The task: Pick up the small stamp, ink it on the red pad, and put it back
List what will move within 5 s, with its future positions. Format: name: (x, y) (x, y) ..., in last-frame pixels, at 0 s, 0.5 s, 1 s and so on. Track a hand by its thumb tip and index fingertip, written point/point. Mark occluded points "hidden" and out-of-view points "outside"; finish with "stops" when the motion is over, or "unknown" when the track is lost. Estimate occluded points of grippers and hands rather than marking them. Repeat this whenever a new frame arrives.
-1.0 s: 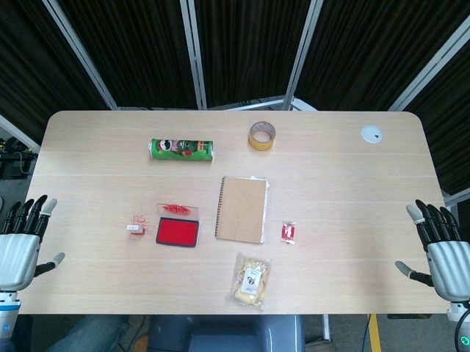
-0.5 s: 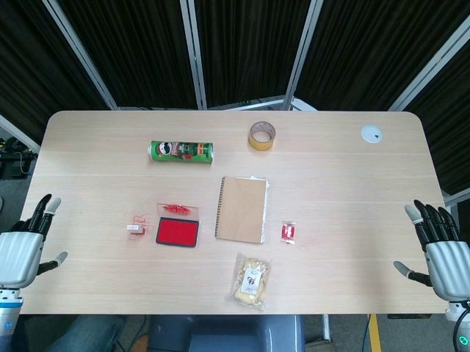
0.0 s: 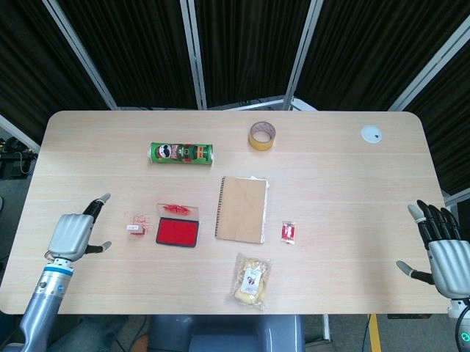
small white and red stamp: (136, 230) (136, 230) (136, 230) (136, 230) (136, 230) (136, 229) (140, 227) (151, 223) (163, 225) (171, 229) (173, 231)
left robot hand: (109, 243)/(109, 195) (122, 237)/(123, 208) (131, 232)/(134, 215) (133, 230)/(137, 217) (134, 230)/(137, 220) (135, 230)/(136, 221) (138, 229)/(138, 221) (149, 225)/(150, 217) (161, 226)/(162, 218) (171, 231)/(171, 222) (172, 233)/(173, 224)
right robot hand: (398, 263)/(410, 206) (399, 261)/(412, 205) (400, 260)/(413, 204) (400, 260)/(413, 204) (399, 260)/(413, 204) (400, 260)/(413, 204) (400, 260)/(413, 204) (401, 259)/(414, 203) (402, 258)/(416, 202) stops

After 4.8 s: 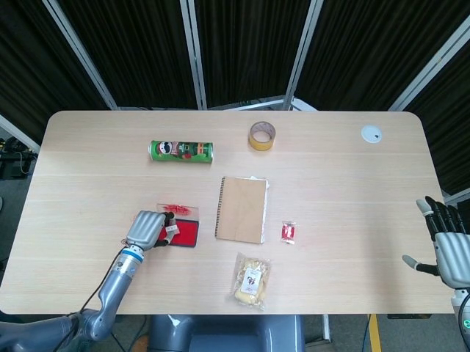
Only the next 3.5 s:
small white and red stamp: (173, 230) (173, 231) (164, 225) (146, 222) (127, 224) (128, 227) stops
left robot hand: (172, 232)/(173, 223) (173, 233)/(173, 224) (163, 228)/(163, 218) (145, 224)/(144, 215) (126, 225)/(125, 216) (126, 228)/(126, 219) (126, 232)/(128, 219) (121, 230)/(122, 204)

